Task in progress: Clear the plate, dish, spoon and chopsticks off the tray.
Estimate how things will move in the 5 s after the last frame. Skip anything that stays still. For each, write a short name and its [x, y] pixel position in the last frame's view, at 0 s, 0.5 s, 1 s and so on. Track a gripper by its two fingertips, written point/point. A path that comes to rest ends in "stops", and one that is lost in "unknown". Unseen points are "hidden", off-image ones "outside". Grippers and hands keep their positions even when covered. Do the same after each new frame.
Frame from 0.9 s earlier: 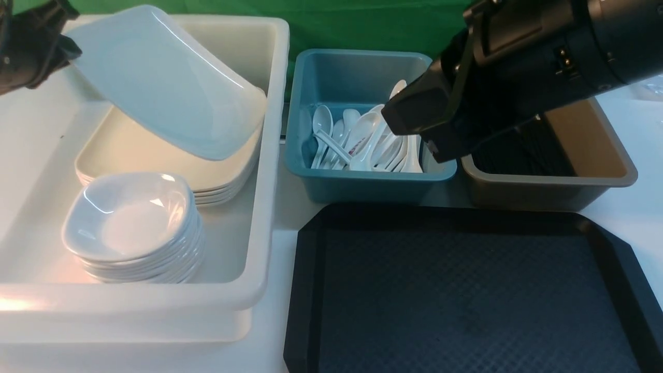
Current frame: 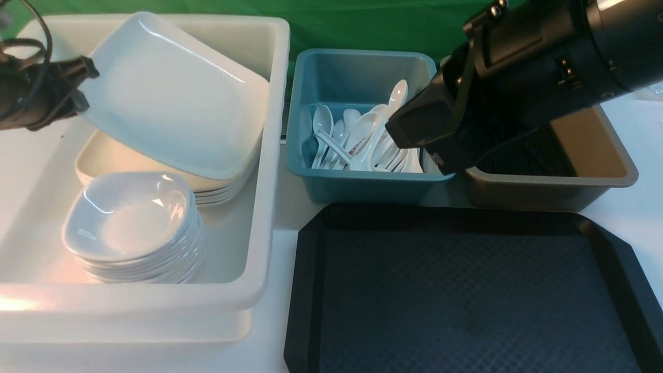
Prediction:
white square plate: [172, 98] [172, 116] [172, 130] stops
robot's left gripper: [73, 106]/[79, 103] [46, 125]/[73, 118] [60, 60]/[64, 59] [211, 48]/[211, 48] outside [76, 224]/[77, 224] [65, 279]/[66, 280] [57, 277]/[59, 278] outside [21, 328]/[23, 328] [21, 329]/[23, 329]
robot's right gripper: [398, 131]/[399, 129] [401, 139]/[403, 138] [450, 67]/[452, 65] outside outside outside outside outside outside outside outside

